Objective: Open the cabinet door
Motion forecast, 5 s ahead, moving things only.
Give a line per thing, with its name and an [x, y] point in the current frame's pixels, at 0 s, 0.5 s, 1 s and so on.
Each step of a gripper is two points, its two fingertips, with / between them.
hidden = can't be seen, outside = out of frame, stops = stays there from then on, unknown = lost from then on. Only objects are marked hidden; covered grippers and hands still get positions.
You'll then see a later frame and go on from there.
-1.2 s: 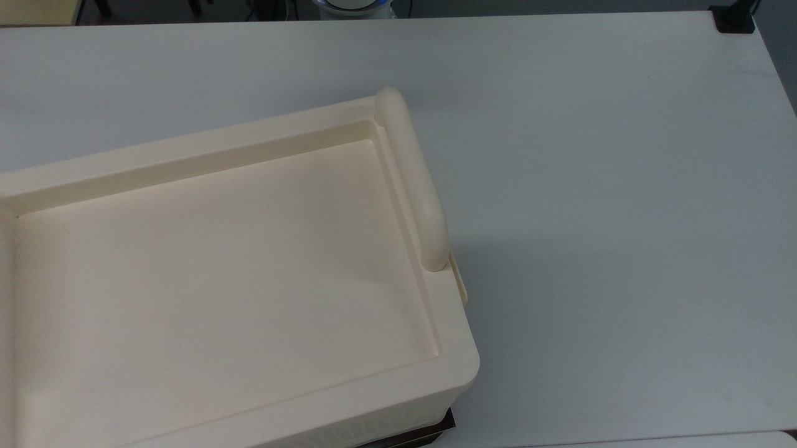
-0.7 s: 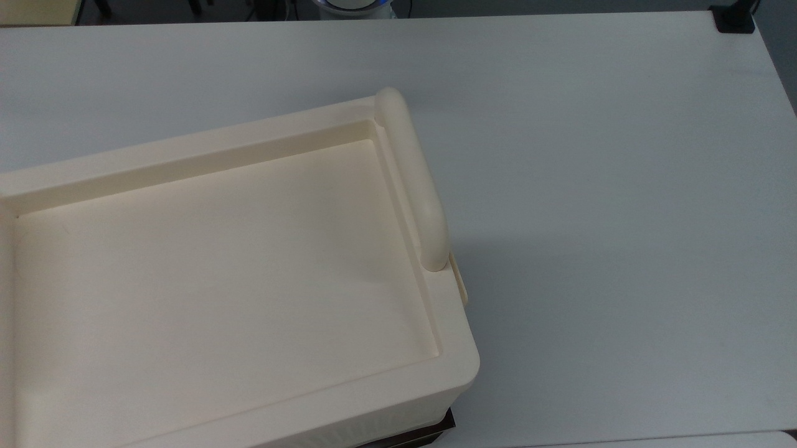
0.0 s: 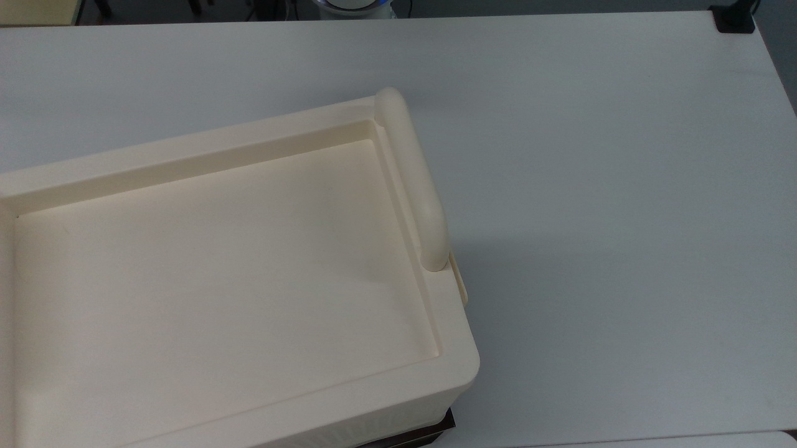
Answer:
gripper: [216, 1]/outside [218, 6]/[293, 4] [227, 39]/[302, 37] [236, 70]/[312, 67] [252, 115]/[316, 111] [295, 144]/[347, 136] [323, 154]/[365, 146] [320, 159]/[362, 152] [329, 163]/[347, 160] [330, 163]/[345, 161] [328, 157]/[343, 155]

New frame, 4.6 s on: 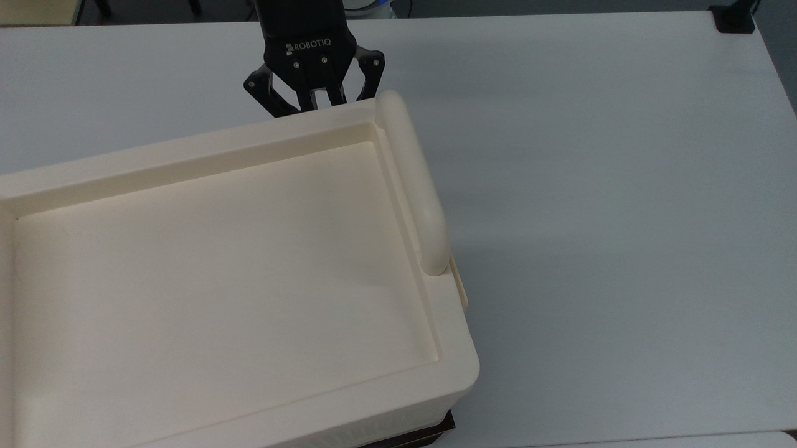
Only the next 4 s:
cream cabinet door: hidden hidden [212, 179] [196, 161] [163, 144] [132, 131] [108, 128] [96, 128] [93, 128]
gripper: [330, 163]/[345, 161] [326, 152]/[341, 149] [307, 116]/[321, 113] [244, 88]/[285, 78] [148, 49]/[220, 34] [71, 2]/outside outside outside outside

